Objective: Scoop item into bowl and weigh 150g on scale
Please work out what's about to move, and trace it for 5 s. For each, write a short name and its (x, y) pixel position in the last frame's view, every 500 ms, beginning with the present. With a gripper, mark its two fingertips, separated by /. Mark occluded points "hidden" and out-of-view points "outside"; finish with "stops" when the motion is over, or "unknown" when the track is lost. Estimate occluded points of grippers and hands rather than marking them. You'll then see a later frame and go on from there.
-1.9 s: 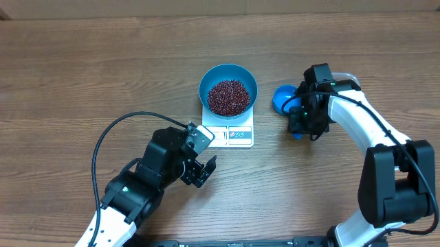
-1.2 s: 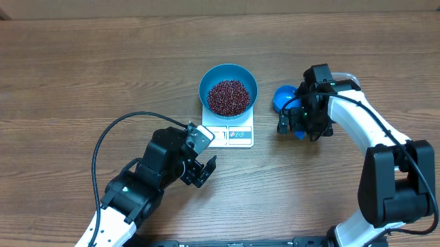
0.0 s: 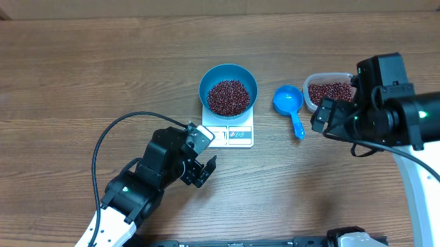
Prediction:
robot's left gripper: (186, 134)/(214, 158) (186, 134)/(214, 158) (186, 134)/(214, 158) (186, 134)/(214, 158) (182, 145)/(209, 169) (184, 145)/(211, 168) (153, 129)/(190, 145) (130, 135)/(169, 145) (118, 143)/(156, 146) (114, 145)/(152, 145) (114, 145)/(151, 145)

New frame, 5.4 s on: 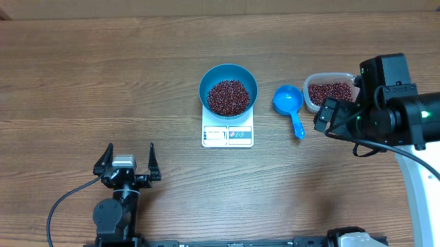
robot's right gripper: (319, 121)/(359, 134) (319, 119)/(359, 132) (317, 124)/(351, 133) (314, 117)/(347, 119) (314, 126)/(349, 124) (318, 134)/(356, 134) (314, 140)/(351, 139) (318, 135)/(356, 134) (314, 138)/(351, 137) stops

